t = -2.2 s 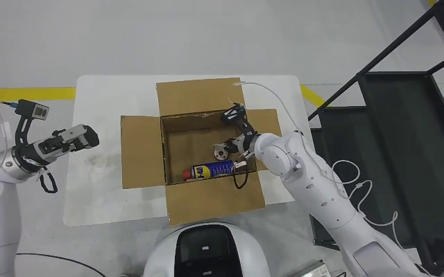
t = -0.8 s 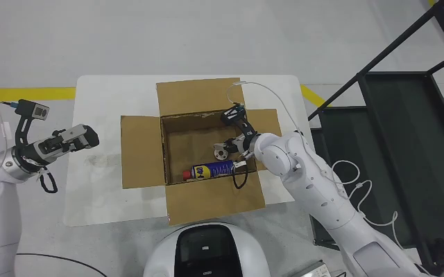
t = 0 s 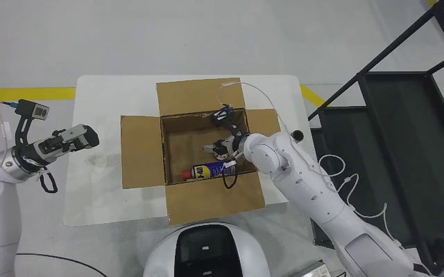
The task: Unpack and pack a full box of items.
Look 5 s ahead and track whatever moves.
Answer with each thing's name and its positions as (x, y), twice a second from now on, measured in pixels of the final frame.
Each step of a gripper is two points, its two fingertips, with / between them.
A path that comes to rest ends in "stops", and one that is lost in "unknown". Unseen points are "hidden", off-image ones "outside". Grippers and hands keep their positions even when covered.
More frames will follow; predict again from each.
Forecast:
round metal flange: (221, 152) (221, 152) (221, 152) (221, 152) hidden hidden (215, 149) (216, 147) (216, 147) (225, 146) (267, 144)
robot's right gripper: (202, 150)/(232, 132) (195, 154)/(226, 144) (195, 154)/(226, 144) (202, 156)/(232, 146) (204, 154)/(231, 147) (210, 152)/(221, 149) (208, 147)/(218, 143) (208, 147)/(219, 143) (208, 147)/(219, 143) (208, 145)/(219, 141) (255, 141)/(266, 138)

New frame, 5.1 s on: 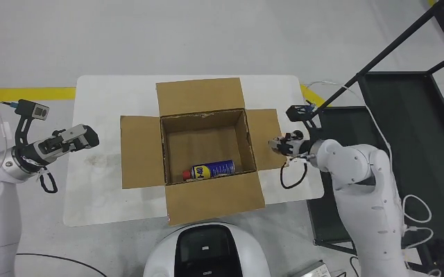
round metal flange: (275, 144) (299, 161) (294, 161) (293, 158) (293, 158) (294, 159) (294, 159) hidden hidden hidden hidden
robot's right gripper: (268, 142)/(279, 141) (292, 157)/(302, 159) (287, 160)/(297, 162) (287, 153)/(296, 157) (285, 151)/(295, 156) (287, 140)/(314, 154) (263, 133)/(290, 133) (212, 154)/(235, 129) (211, 156)/(233, 129) (206, 169)/(215, 133) (202, 174)/(210, 140)

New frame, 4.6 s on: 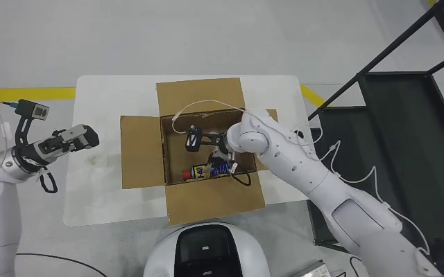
blue spray can with red cap: (210, 170) (209, 170) (211, 167) (213, 156) (211, 145) (220, 139) (246, 137) (271, 135) (283, 132) (305, 144) (321, 157)
robot's right gripper: (205, 174)/(212, 138) (202, 175)/(210, 142) (203, 178)/(211, 146) (202, 164)/(206, 149) (199, 151)/(204, 136) (202, 148)/(206, 130) (241, 140)/(248, 122) (258, 141)/(269, 123) (261, 138)/(272, 121) (314, 147)/(329, 136) (311, 153)/(326, 141)

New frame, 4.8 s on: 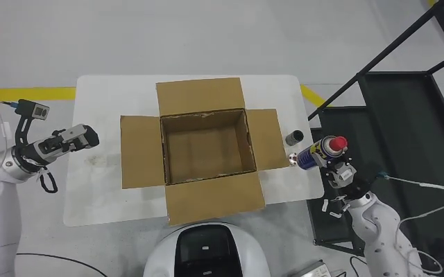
blue spray can with red cap: (320, 153) (323, 163) (321, 172) (312, 172) (310, 172) (310, 173) (309, 173) (317, 172) (319, 167) (301, 156) (284, 146)
robot's right gripper: (311, 153)/(326, 141) (313, 152)/(328, 142) (313, 171)/(328, 166) (301, 168)/(316, 162) (298, 171)/(320, 163) (300, 184)/(331, 171) (294, 176)/(319, 166) (307, 173)/(321, 166) (308, 163)/(325, 150) (275, 152)/(291, 138) (275, 152)/(291, 138)

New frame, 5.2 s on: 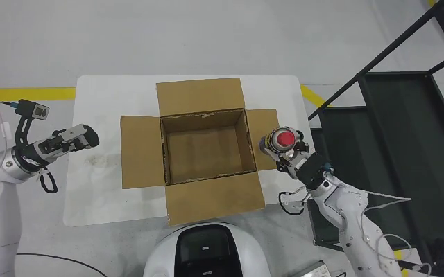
blue spray can with red cap: (277, 141) (253, 141) (228, 141) (217, 149) (209, 160) (203, 169) stops
robot's right gripper: (262, 148)/(278, 131) (217, 158)/(223, 137) (216, 152)/(223, 132) (211, 164)/(211, 144) (205, 169)/(205, 150) (205, 180)/(204, 139) (226, 162)/(243, 118) (266, 167)/(291, 130) (269, 165)/(295, 130) (288, 173)/(314, 153) (283, 169)/(309, 155)

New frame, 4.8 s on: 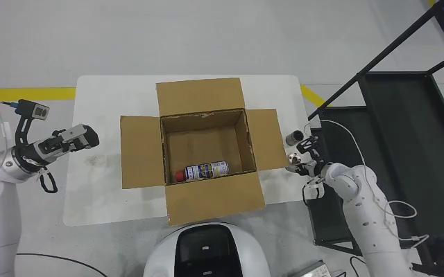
round metal flange: (294, 159) (294, 159) (294, 159) (299, 156) (296, 141) (256, 134) (240, 133) (233, 138) (223, 144) (217, 148) (217, 150)
robot's right gripper: (284, 169)/(311, 154) (281, 168)/(307, 155) (282, 162)/(300, 154) (291, 159)/(299, 155) (293, 144)/(302, 138) (246, 139)/(253, 130) (233, 138)/(239, 129) (228, 144)/(233, 134) (212, 148)/(216, 138) (211, 150)/(214, 141) (204, 151)/(218, 119)

